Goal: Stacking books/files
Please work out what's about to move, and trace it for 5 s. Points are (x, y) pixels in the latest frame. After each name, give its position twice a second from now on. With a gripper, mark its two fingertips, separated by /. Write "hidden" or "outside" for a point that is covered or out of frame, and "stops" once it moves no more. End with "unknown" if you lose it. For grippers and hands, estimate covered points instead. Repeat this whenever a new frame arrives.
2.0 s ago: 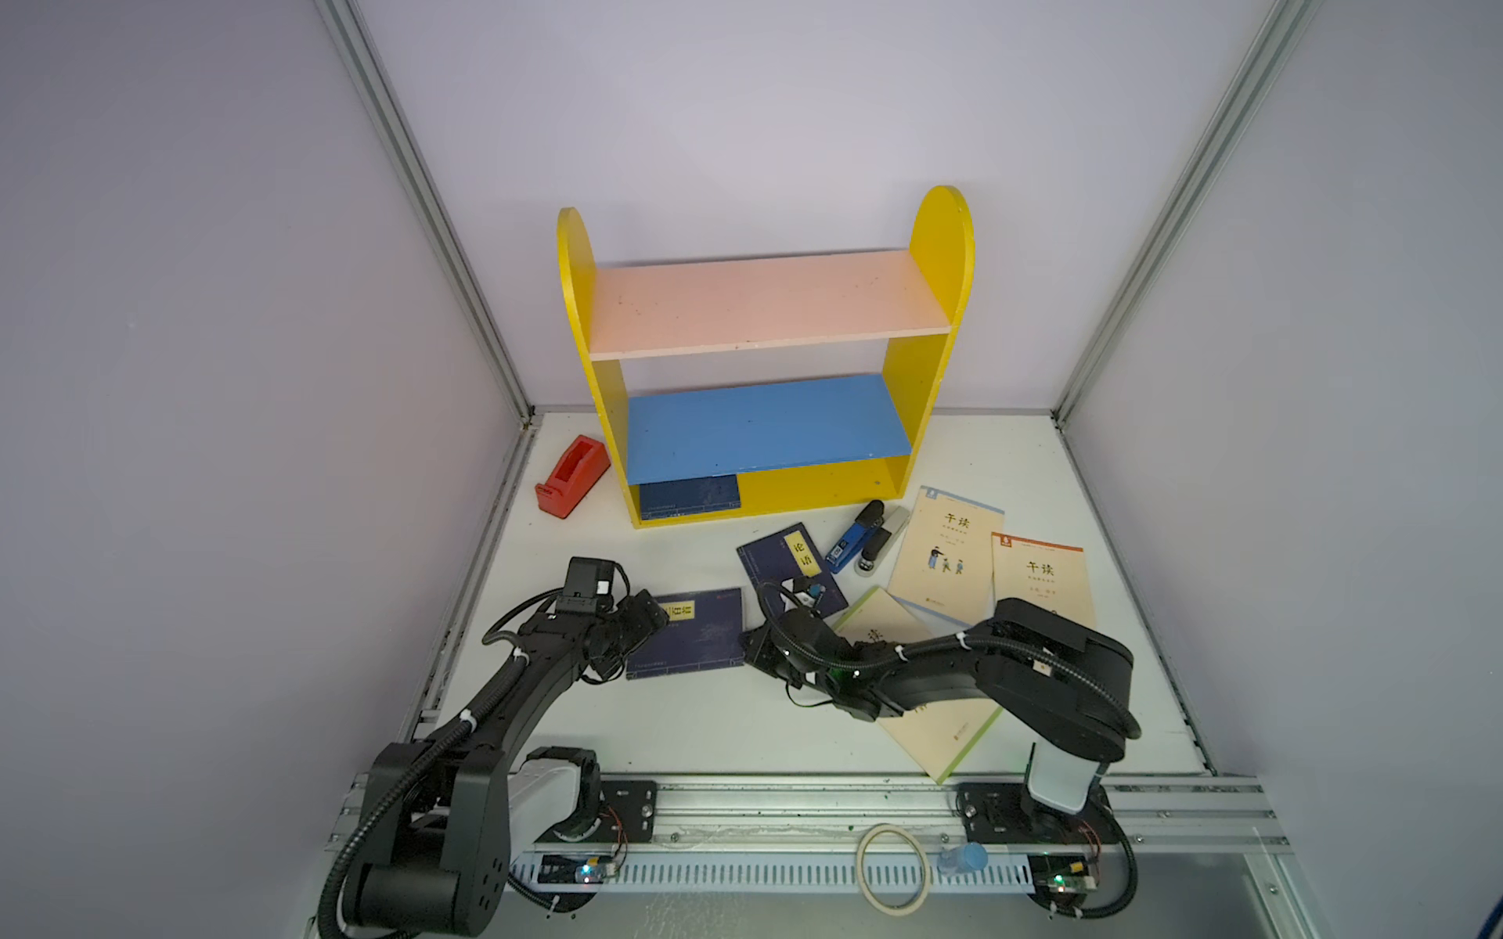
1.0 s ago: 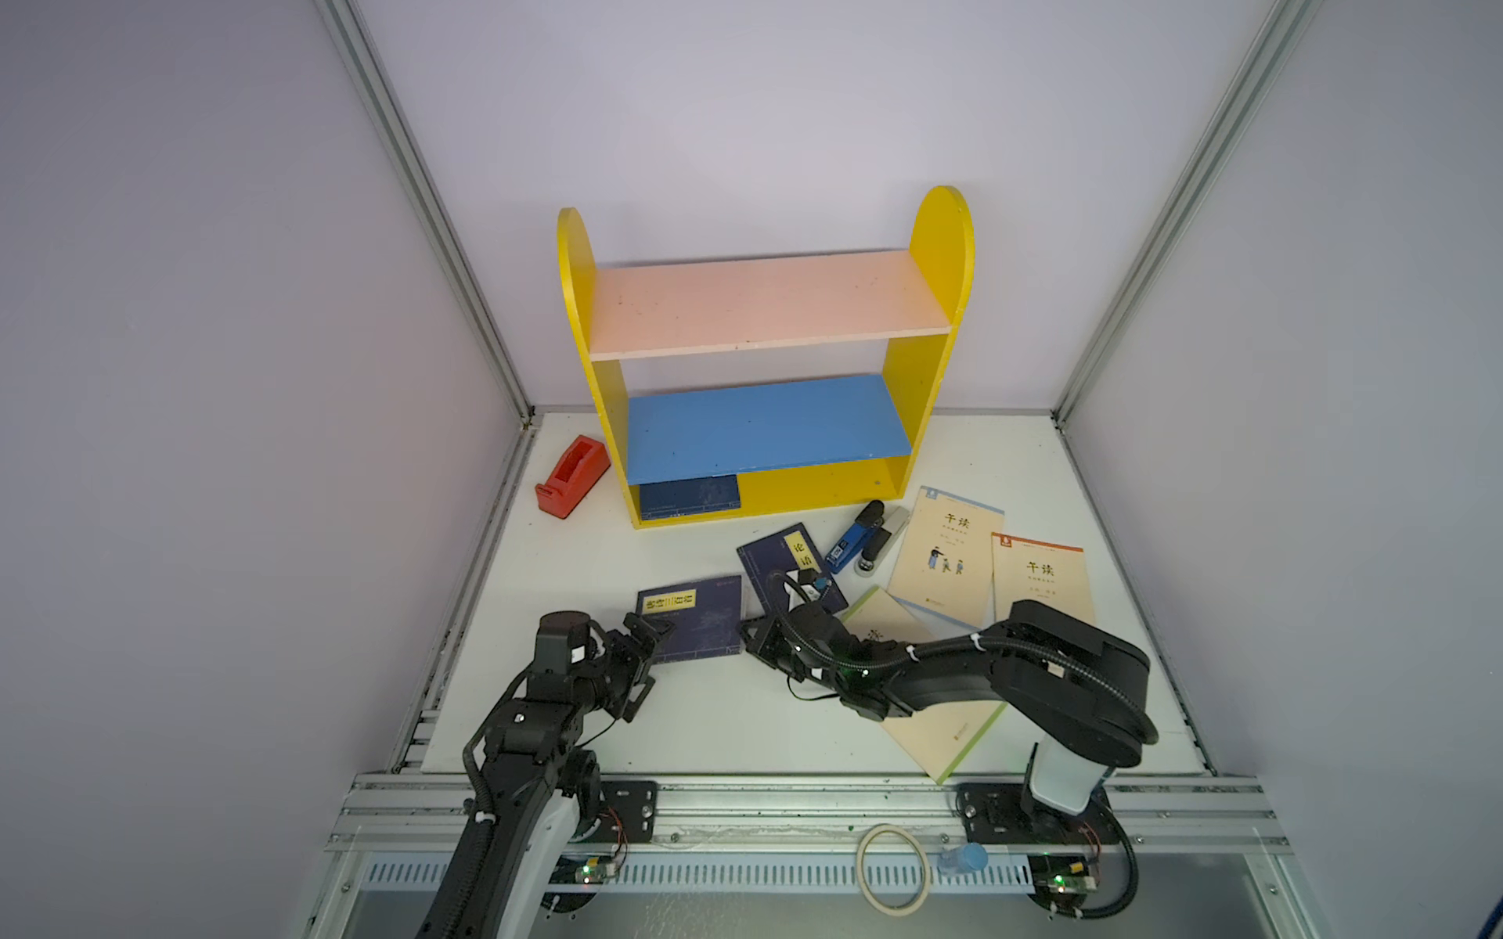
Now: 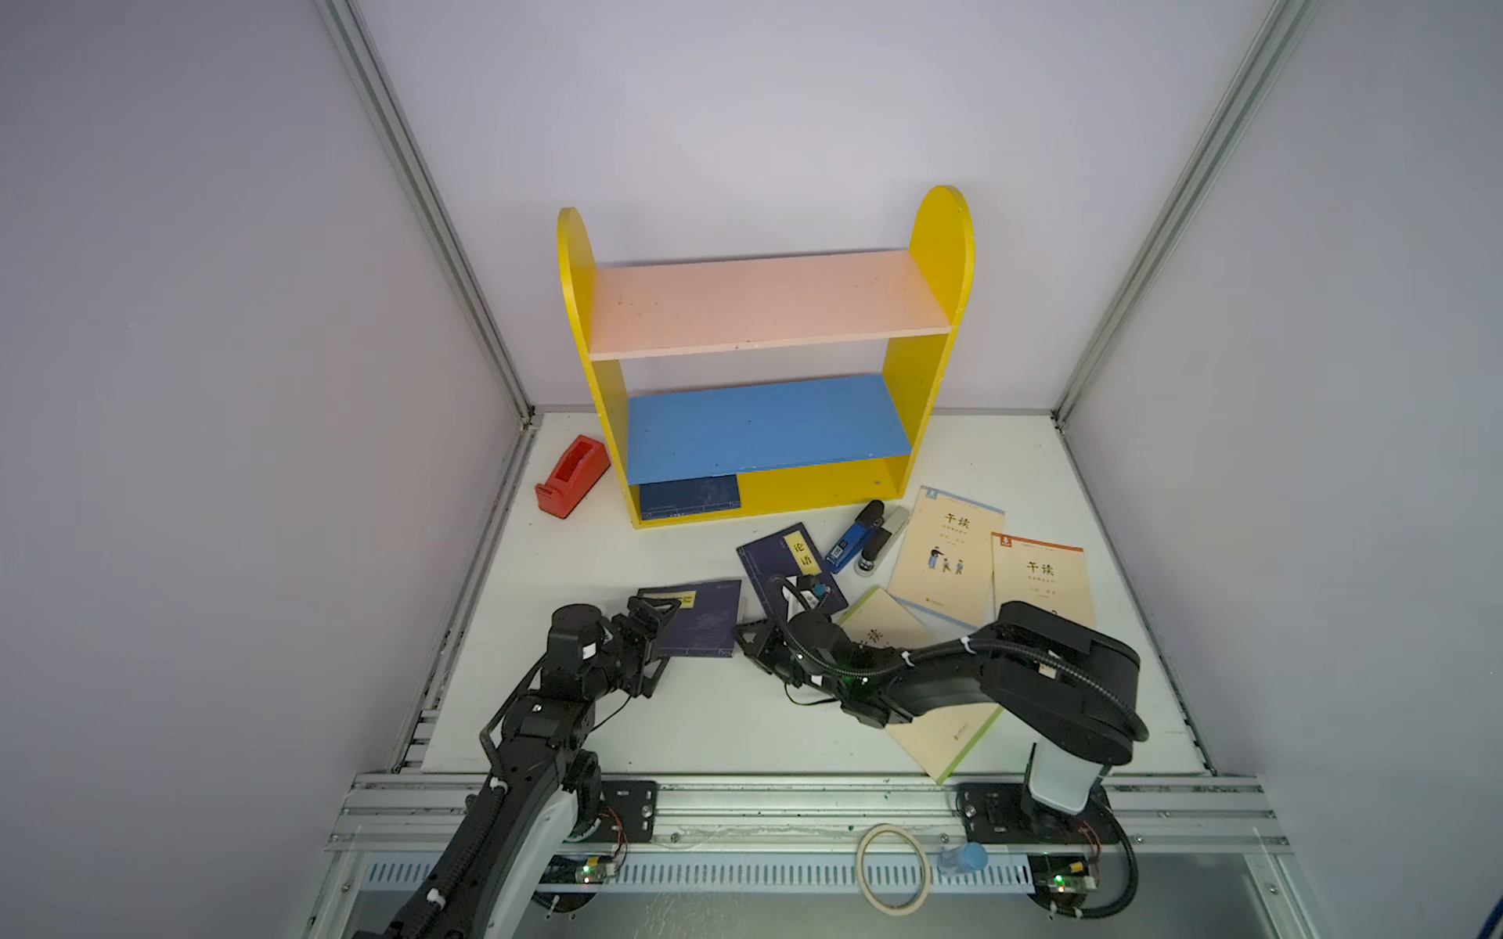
navy book with long yellow title label: (688, 617) (677, 606) (663, 592) (654, 578) (653, 575) (651, 575) (655, 578) (688, 570) (734, 546) (720, 516) (716, 498)
robot's left gripper: (669, 654)/(679, 603) (666, 625)/(667, 615) (650, 616)/(650, 612) (645, 602)/(644, 598) (644, 603)/(643, 599) (642, 603)/(641, 599) (641, 605)/(640, 601) (639, 627)/(633, 590) (606, 599)/(605, 548) (598, 573)/(627, 530) (590, 571)/(620, 529)
robot's right gripper: (733, 631)/(734, 632) (729, 633)/(730, 635) (731, 630)/(742, 642) (714, 637)/(727, 649) (684, 614)/(691, 626) (694, 601)/(698, 613) (692, 599)/(692, 600) (727, 592)/(729, 594) (780, 564)/(782, 566) (759, 528)/(759, 530) (754, 497)/(754, 499)

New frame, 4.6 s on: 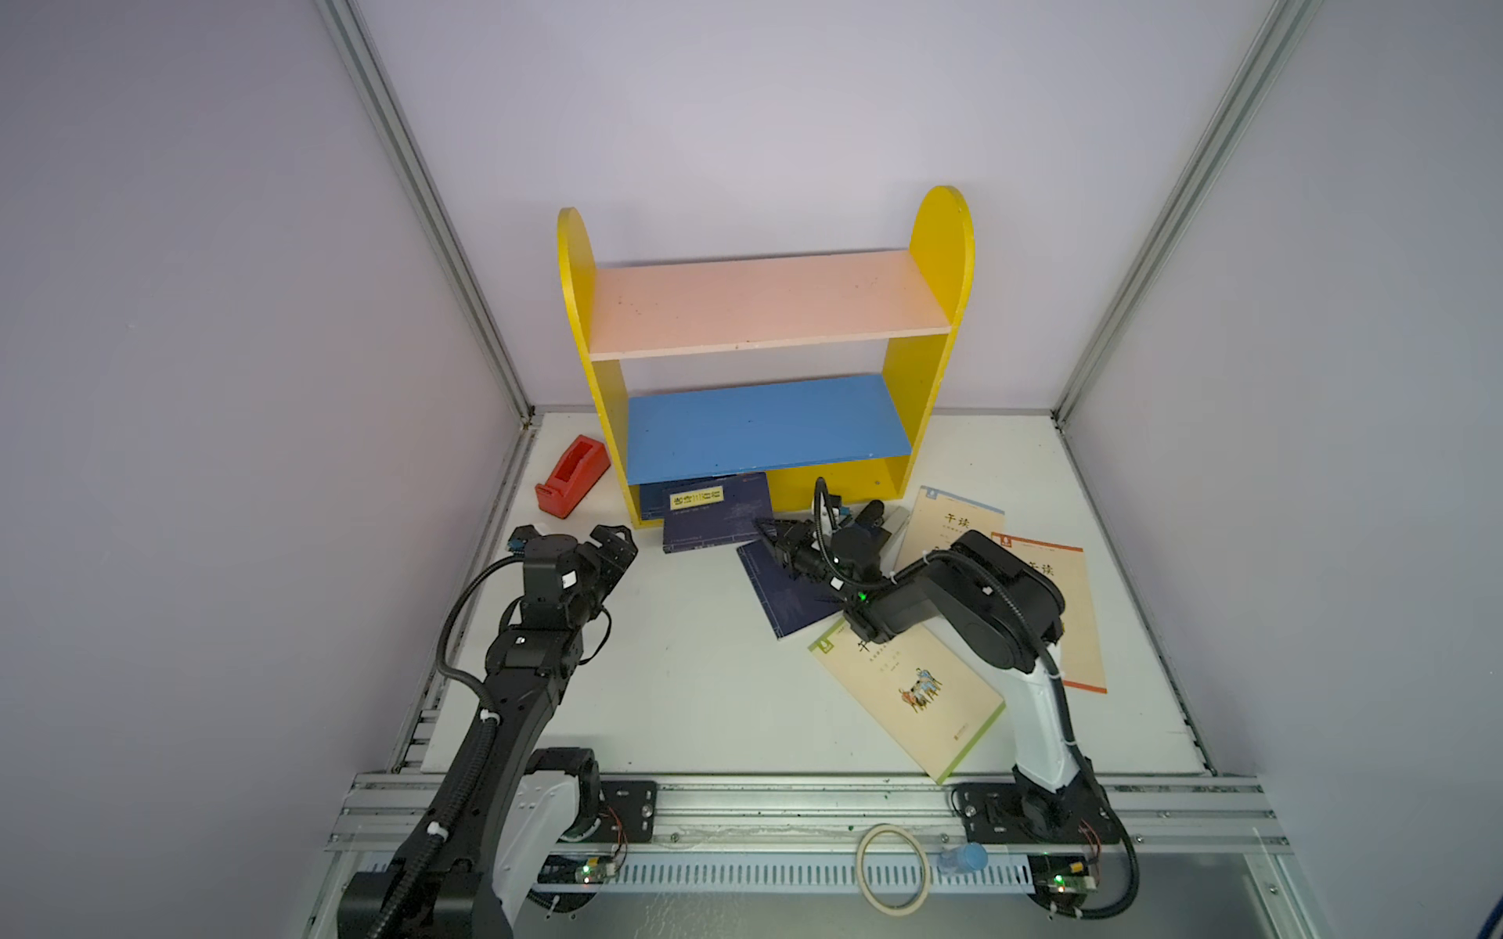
navy book with long yellow title label: (716, 509) (716, 496) (711, 484) (700, 477) (690, 474) stops
robot's right gripper: (755, 520)/(756, 522) (755, 501)/(756, 504) (750, 491)/(751, 494) (741, 484)/(742, 487) (729, 480)/(730, 483) (719, 480)/(721, 483) (719, 482)/(721, 486) (729, 485)/(739, 498) (738, 499)/(746, 509) (726, 505)/(730, 510) (725, 507)/(730, 514)

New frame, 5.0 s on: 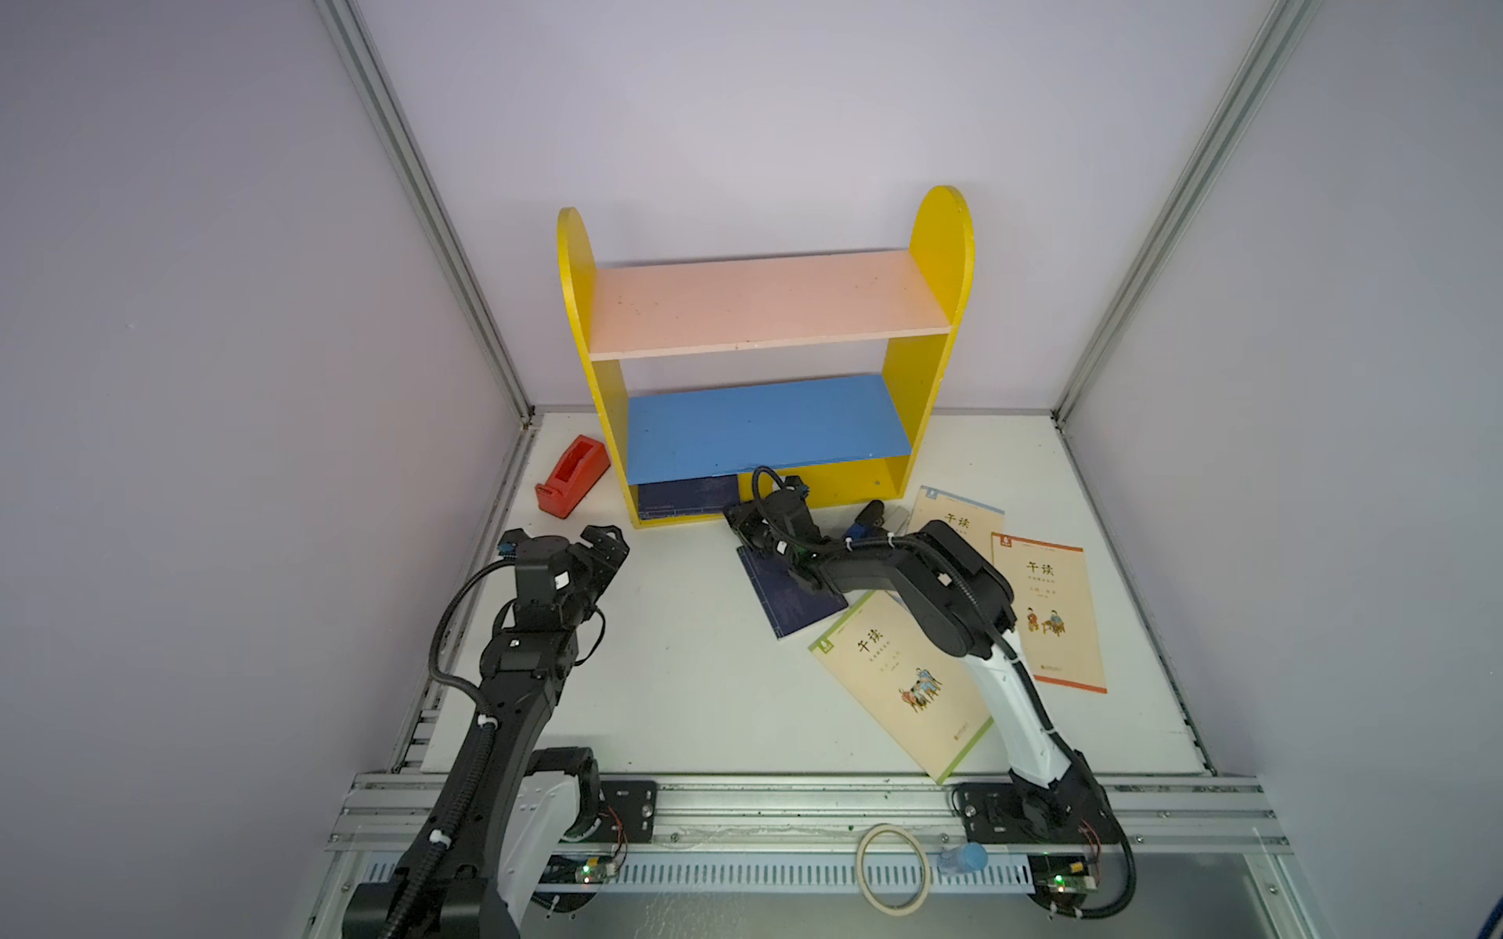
robot's left gripper: (587, 574)/(615, 530) (588, 574)/(616, 530) (588, 574)/(615, 530) (606, 574)/(636, 532) (671, 630)/(708, 590) (693, 643)/(736, 607) (716, 631)/(758, 600) (719, 600)/(757, 574) (742, 581)/(778, 560) stops
robot's right gripper: (725, 507)/(730, 514) (722, 504)/(725, 508) (724, 509)/(728, 514) (790, 554)/(800, 560) (845, 600)/(869, 604) (824, 603)/(849, 605) (805, 611)/(828, 611) (808, 588)/(831, 593) (800, 585)/(816, 588) stops

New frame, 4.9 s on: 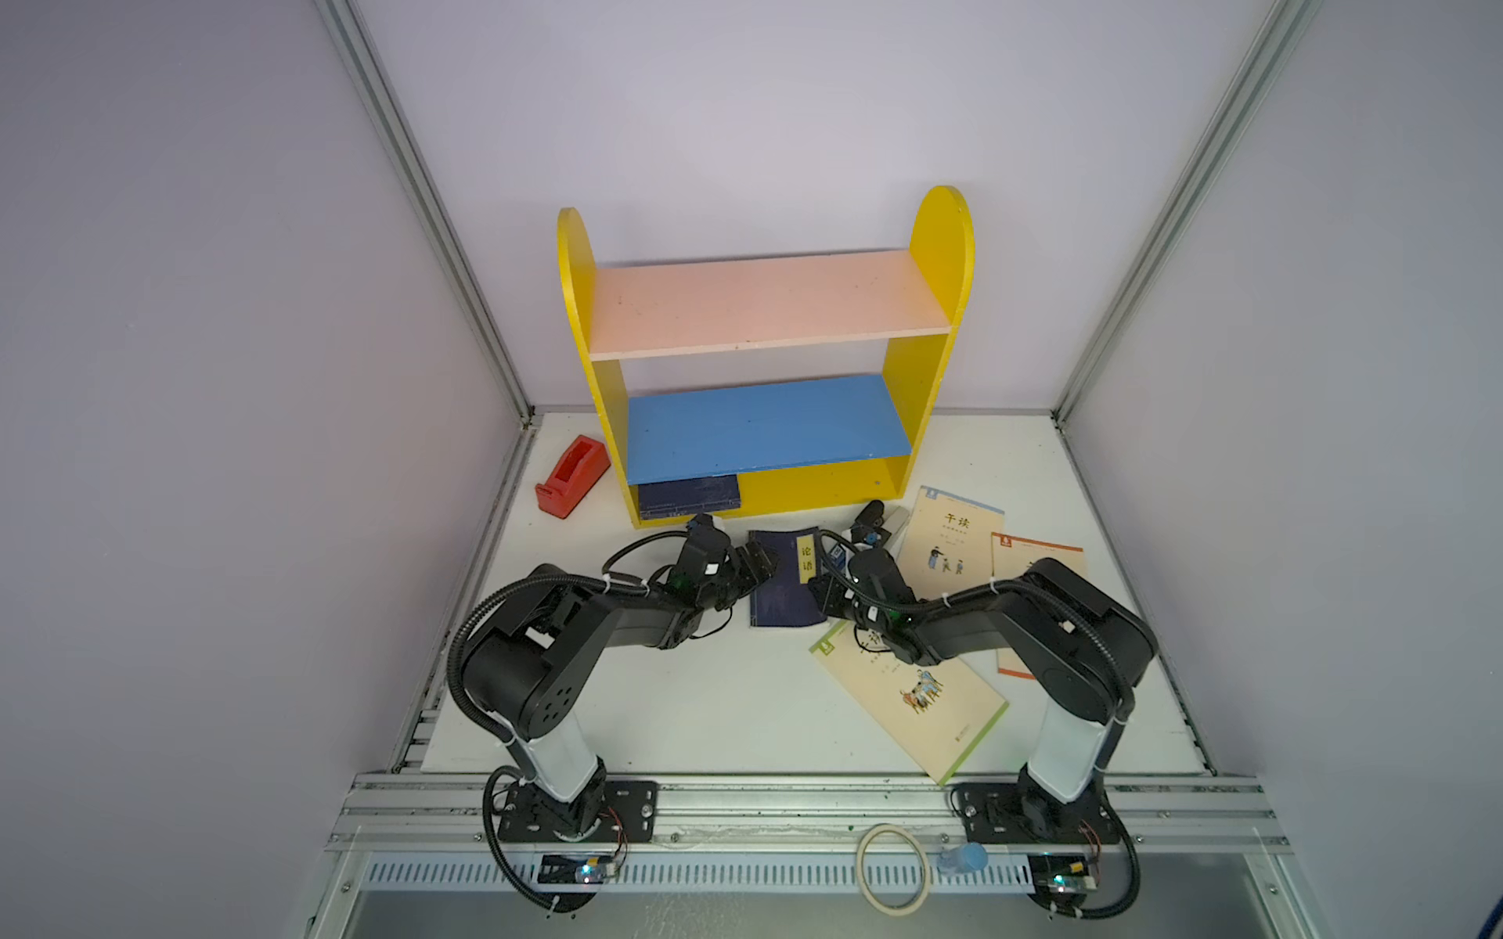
navy book with short yellow title label: (787, 577) (779, 593) (765, 599) (754, 597) (747, 591) (740, 587) (718, 583) (675, 579) (661, 581) (666, 586) (695, 584)
robot's left gripper: (751, 577)/(780, 555) (741, 593)/(768, 569) (747, 596)/(767, 572) (745, 582)/(761, 565) (751, 577)/(752, 575) (735, 567)/(736, 565) (703, 557)/(705, 554) (641, 566)/(641, 562) (648, 573)/(648, 569) (655, 579)/(655, 574) (643, 596)/(643, 571)
robot's right gripper: (809, 587)/(816, 589) (800, 603)/(805, 605) (787, 601)/(790, 603) (778, 604)/(781, 606) (783, 587)/(789, 590) (799, 579)/(800, 579) (823, 575)/(835, 578) (759, 603)/(772, 613) (698, 618)/(709, 634) (697, 607)/(701, 616) (716, 608)/(717, 610)

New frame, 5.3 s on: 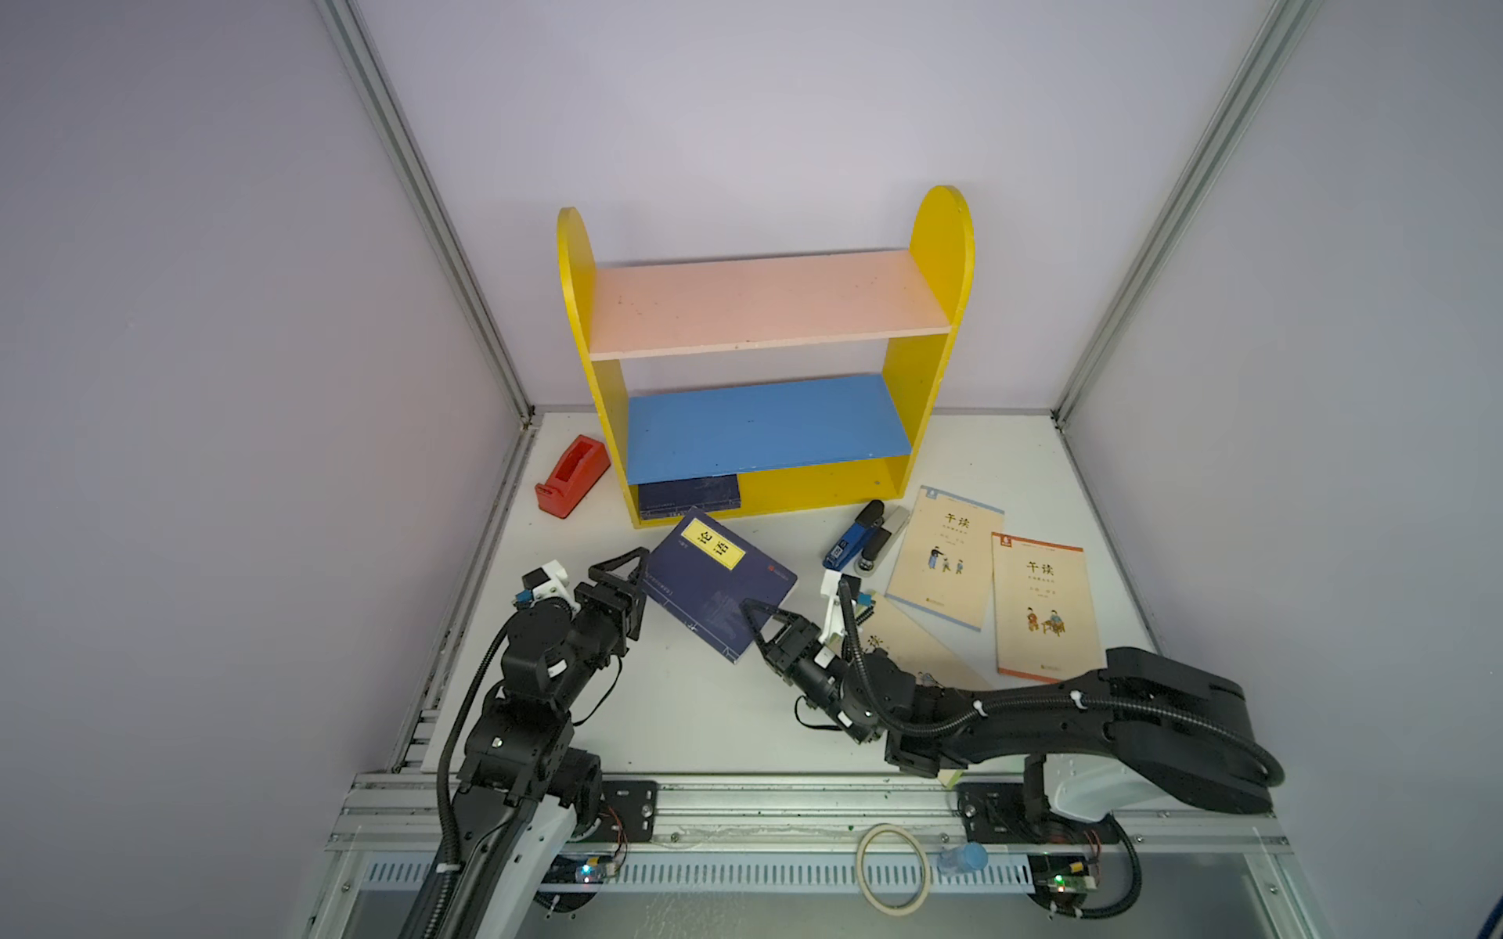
navy book with short yellow title label: (716, 582) (735, 577) (727, 577) (709, 572) (684, 569) (658, 570) (652, 570) (652, 570) (666, 574) (733, 543) (739, 526)
robot's left gripper: (647, 582)/(647, 551) (662, 570)/(661, 540) (664, 565)/(662, 541) (663, 560)/(663, 557) (620, 567)/(619, 563) (606, 577)/(605, 573) (601, 579)/(600, 575) (602, 579)/(600, 575) (604, 590)/(599, 572) (575, 592)/(588, 540) (559, 584)/(578, 537)
robot's right gripper: (744, 604)/(745, 606) (764, 599)/(765, 601) (752, 600)/(753, 602) (744, 594)/(746, 597) (718, 608)/(725, 616) (691, 622)/(697, 631) (698, 619)/(701, 623) (701, 608)/(704, 612) (704, 603)/(706, 605) (789, 565)/(791, 567) (805, 550)/(806, 552)

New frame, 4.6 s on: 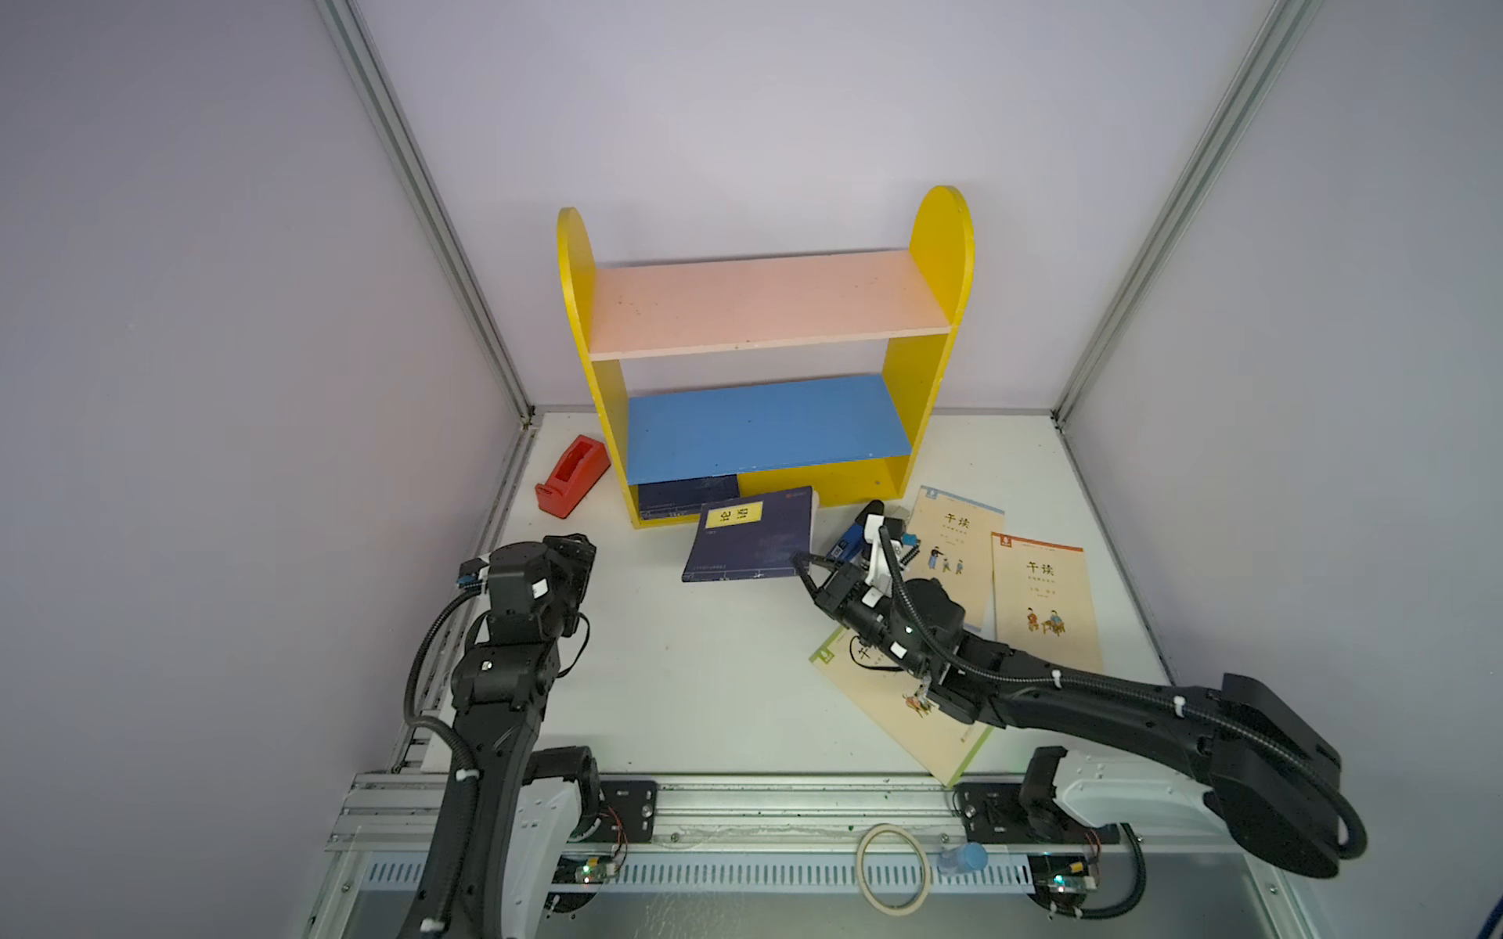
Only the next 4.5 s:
navy book with short yellow title label: (749, 535) (736, 523) (724, 512) (708, 500) (705, 490) (705, 486) (698, 480) (690, 471) stops
robot's right gripper: (794, 556)/(796, 558) (797, 549)/(798, 551) (771, 521)/(771, 523) (757, 501)/(757, 504) (747, 489)/(747, 492) (753, 508)/(753, 511) (742, 493)/(742, 496) (732, 480)/(733, 483) stops

